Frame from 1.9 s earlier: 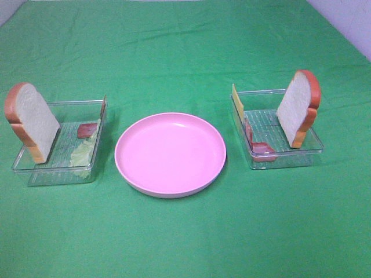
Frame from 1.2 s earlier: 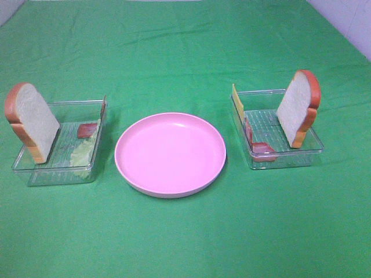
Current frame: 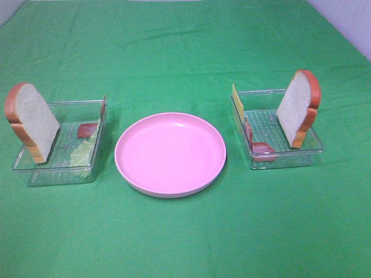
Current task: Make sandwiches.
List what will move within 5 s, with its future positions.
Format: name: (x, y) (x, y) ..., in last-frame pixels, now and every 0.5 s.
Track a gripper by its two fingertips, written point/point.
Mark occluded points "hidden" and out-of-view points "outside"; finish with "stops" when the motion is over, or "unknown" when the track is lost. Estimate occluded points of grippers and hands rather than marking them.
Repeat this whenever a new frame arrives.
bread slice: (32, 122) (32, 122) (32, 122) (32, 122) (32, 123) (31, 123) (42, 99) (67, 40) (150, 82) (181, 125) (184, 143)
left gripper: outside outside outside (1, 88)/(15, 89) (4, 95)/(21, 97) (7, 102)/(28, 105) (18, 80)/(38, 82) (41, 14)/(56, 14) (126, 65)/(141, 64) (161, 110)/(175, 109) (165, 127)/(180, 128)

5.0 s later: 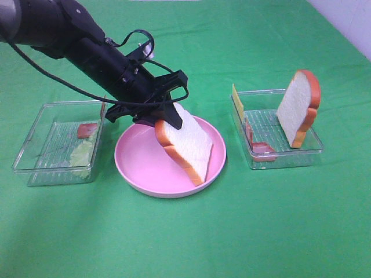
bread slice: (184, 143) (178, 144) (169, 156) stops
left gripper: (165, 127)/(180, 128) (150, 121)/(193, 113) (115, 81)/(162, 78) (71, 69)/(121, 71) (73, 85)/(116, 88) (73, 102)/(115, 104) (68, 108)/(110, 111) (78, 110)/(105, 112) (84, 110)/(95, 111) (86, 110)/(91, 110) (87, 101)/(92, 101)

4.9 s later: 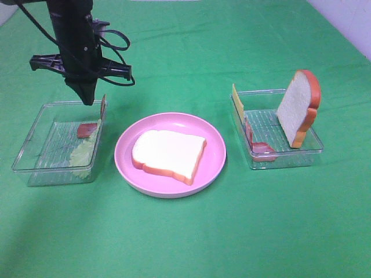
lettuce leaf: (85, 150) (85, 150) (85, 150) (85, 150) (85, 150) (85, 150) (85, 150) (85, 150) (89, 144) (125, 122) (183, 119)
left gripper: (86, 105)/(91, 105) (91, 79)/(95, 79) (88, 85)/(110, 84) (85, 93)/(123, 93) (67, 118)/(109, 118) (57, 141)/(101, 140) (73, 147)/(107, 148) (84, 144)/(98, 144) (91, 138)/(96, 138) (124, 117)/(129, 117) (175, 116)/(179, 115)

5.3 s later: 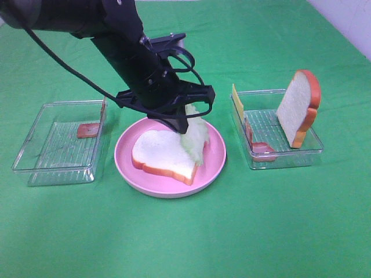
lettuce leaf: (194, 134) (184, 140) (173, 146) (165, 151) stops
left gripper: (181, 133)/(185, 132) (159, 113)/(180, 116) (137, 94)/(176, 100) (115, 79)/(167, 88) (90, 88)/(139, 93) (67, 98)/(112, 99) (76, 108)/(105, 109) (85, 107)/(97, 108) (86, 106)/(98, 107) (80, 107)/(106, 108) (85, 103)/(115, 104)

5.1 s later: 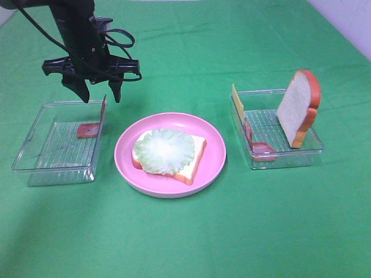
bacon strip: (93, 122) (93, 121) (95, 115) (117, 98) (169, 88) (188, 123) (177, 138) (171, 144) (170, 146) stops
left gripper: (86, 103)/(118, 103) (90, 111)/(110, 112) (95, 103)/(100, 103) (111, 84)/(116, 83) (159, 71)/(164, 70) (176, 106)/(181, 105) (158, 117)/(170, 116) (129, 111)/(156, 112) (85, 97)/(128, 103) (41, 84)/(99, 94) (0, 120)/(52, 130)

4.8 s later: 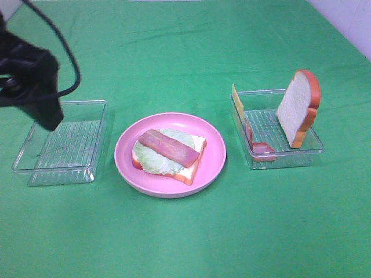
bacon strip: (258, 144) (258, 144) (258, 144) (258, 144) (258, 144) (258, 144) (258, 144) (258, 144) (258, 136) (247, 114) (230, 102)
right gripper: outside outside outside outside (268, 99)/(304, 96) (260, 109)/(291, 107) (251, 120)/(277, 118) (246, 129)/(264, 128) (254, 125)/(258, 125) (248, 99)/(252, 100) (232, 83)/(237, 85)

